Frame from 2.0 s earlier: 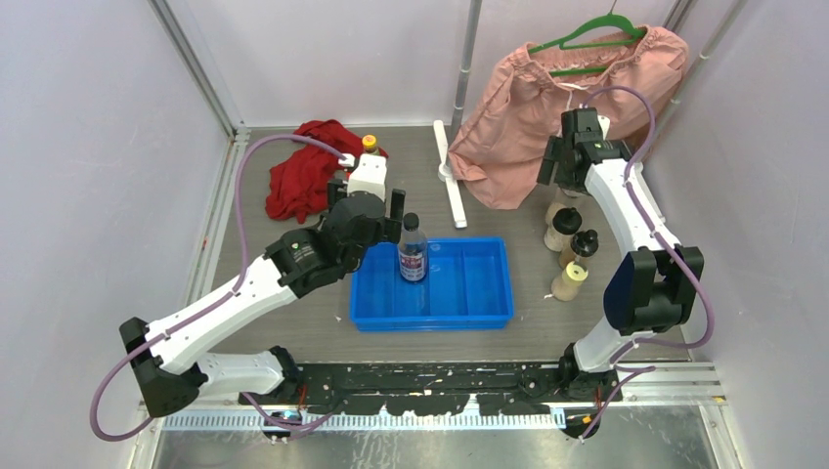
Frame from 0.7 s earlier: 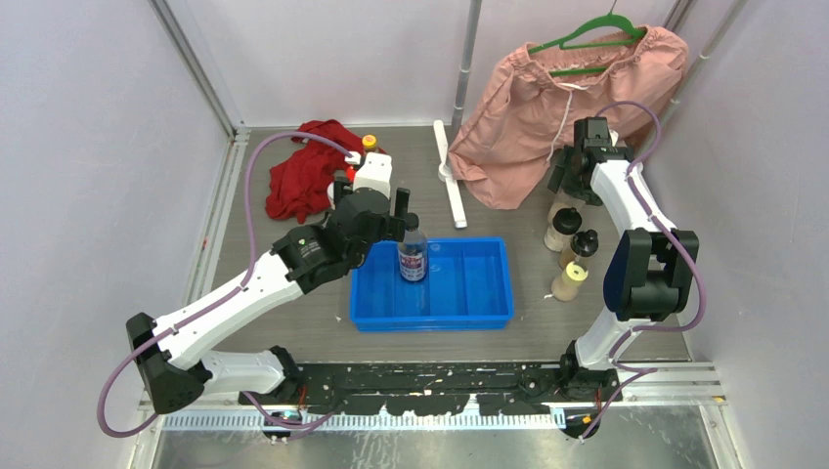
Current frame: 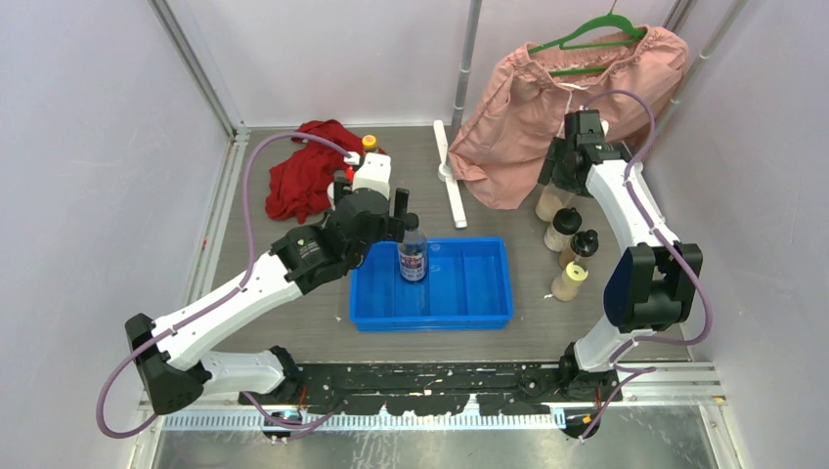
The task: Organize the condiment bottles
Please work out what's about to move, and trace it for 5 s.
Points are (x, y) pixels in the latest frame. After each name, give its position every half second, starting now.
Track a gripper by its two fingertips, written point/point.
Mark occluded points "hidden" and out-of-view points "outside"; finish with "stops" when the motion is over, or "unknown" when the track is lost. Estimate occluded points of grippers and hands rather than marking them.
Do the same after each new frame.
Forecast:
silver-lidded shaker jar: (554, 197) (530, 192) (497, 210) (465, 243) (456, 250) (449, 252) stops
robot's left gripper: (361, 204)/(399, 211) (357, 208)/(393, 214) (339, 213)/(377, 217) (332, 216)/(369, 220) (330, 222)/(367, 225) (330, 224)/(367, 227) stops
robot's right gripper: (547, 183)/(576, 191) (532, 161)/(566, 166) (487, 196)/(522, 193) (453, 230)/(487, 221) (446, 247)/(477, 236) (440, 243)/(470, 231) (437, 247)/(467, 235) (435, 249)/(464, 237) stops

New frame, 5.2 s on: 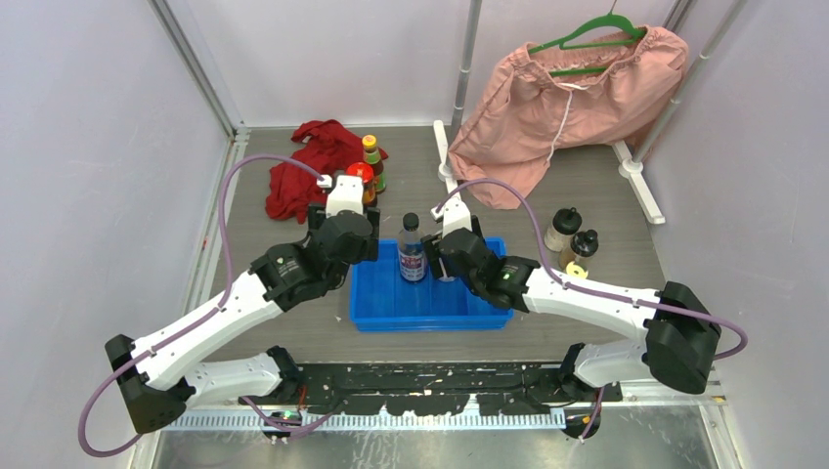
robot's left gripper: (335, 228)/(370, 232) (335, 230)/(370, 233) (335, 229)/(370, 233) (335, 229)/(371, 233) (336, 229)/(371, 233) (337, 230)/(372, 233) (337, 230)/(372, 234) (337, 232)/(372, 235) (337, 232)/(372, 235) (329, 214)/(366, 217) (332, 153)/(365, 155)
robot's right gripper: (433, 254)/(461, 241) (433, 255)/(461, 243) (432, 255)/(460, 242) (431, 254)/(459, 242) (432, 254)/(460, 242) (432, 255)/(461, 242) (432, 257)/(462, 243) (433, 256)/(464, 243) (440, 237)/(474, 225) (503, 201)/(546, 202) (497, 209)/(538, 209)

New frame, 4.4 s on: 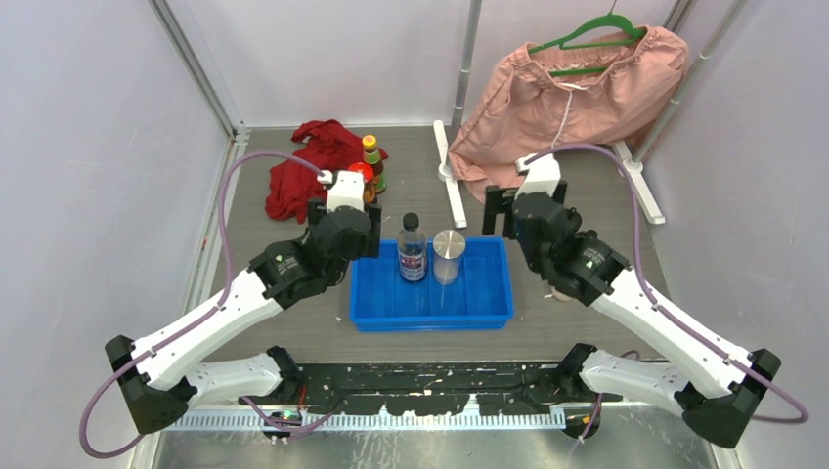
yellow-capped red sauce bottle: (373, 165) (373, 165) (373, 165) (373, 165) (373, 165) (374, 165) (378, 169) (379, 164) (373, 156) (352, 178) (351, 236)
robot's left gripper: (334, 223)/(370, 227) (324, 153)/(359, 154) (354, 153)/(383, 156) (355, 146)/(380, 149) (361, 140)/(384, 143) (368, 143)/(381, 145) (370, 143)/(382, 144) (370, 138)/(383, 140) (364, 125)/(377, 129) (338, 141)/(352, 146) (339, 207)/(353, 212)
robot's right gripper: (490, 205)/(533, 202) (498, 207)/(539, 208) (494, 212)/(535, 210) (489, 210)/(528, 209) (486, 211)/(525, 209) (484, 214)/(522, 211) (482, 214)/(520, 212) (481, 215)/(519, 213) (480, 213)/(518, 212) (487, 214)/(525, 214) (494, 220)/(533, 222)

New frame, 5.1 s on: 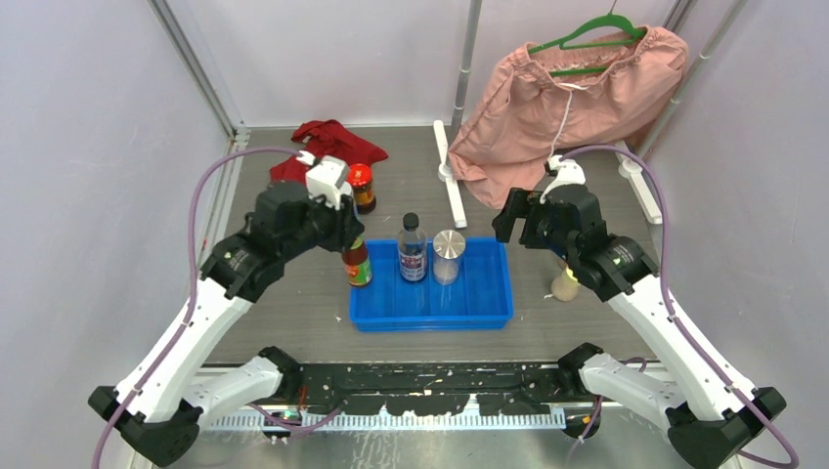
yellow-capped red sauce bottle: (354, 255) (364, 253) (374, 250) (378, 245) (378, 244) (377, 247) stops
robot's left gripper: (349, 219)/(362, 225) (357, 222)/(372, 227) (368, 221)/(383, 226) (368, 221)/(383, 225) (372, 218)/(386, 222) (370, 225)/(384, 229) stops
robot's right gripper: (495, 221)/(533, 224) (493, 226)/(531, 228) (491, 233)/(528, 235) (489, 239)/(526, 240) stops

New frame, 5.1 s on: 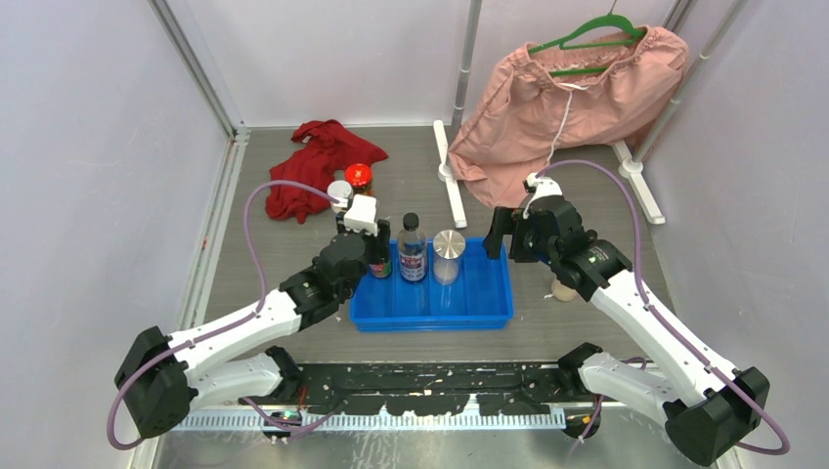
black-lidded jar of pale powder: hidden hidden hidden hidden (562, 229) (562, 229) (561, 229) (561, 229) (559, 226) (559, 219) (558, 212)
robot's left gripper: (367, 224)/(388, 228) (364, 222)/(388, 227) (353, 203)/(378, 207) (341, 212)/(368, 215) (356, 220)/(381, 225) stops
robot's right gripper: (485, 243)/(522, 243) (485, 243)/(522, 243) (491, 239)/(530, 242) (539, 221)/(578, 235) (547, 209)/(586, 220) (544, 212)/(581, 224) (545, 219)/(578, 230) (547, 222)/(579, 233) (549, 227)/(576, 235) (549, 225)/(575, 234) (547, 210)/(573, 220)

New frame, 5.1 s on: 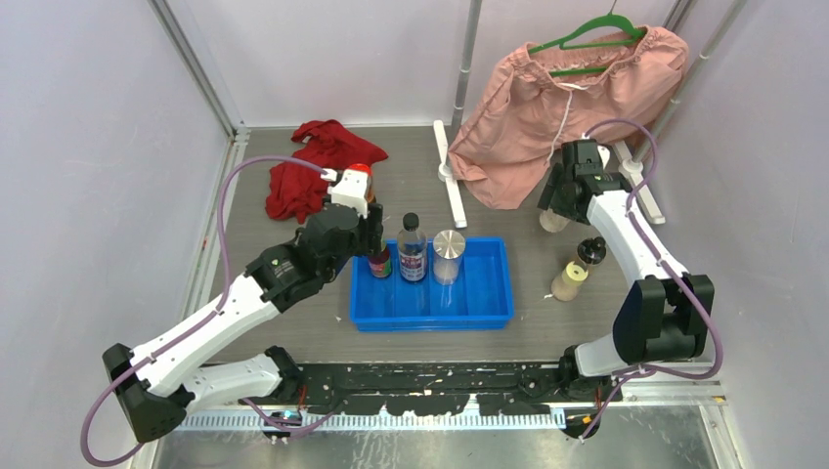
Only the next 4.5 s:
black-lidded jar of pale powder: (558, 211) (551, 200) (534, 211) (515, 218) (491, 234) (485, 271) (484, 277) (484, 277) hidden hidden
robot's left gripper: (356, 221)/(381, 226) (352, 221)/(378, 227) (347, 225)/(373, 230) (343, 229)/(369, 233) (340, 232)/(365, 236) (338, 235)/(363, 238) (337, 237)/(362, 241) stops
robot's right gripper: (547, 208)/(573, 217) (540, 196)/(569, 202) (523, 208)/(554, 211) (507, 215)/(537, 216) (499, 219)/(518, 219) (494, 235)/(513, 235) (493, 236)/(520, 236) (516, 263)/(538, 265) (494, 300)/(514, 300) (477, 295)/(496, 295)

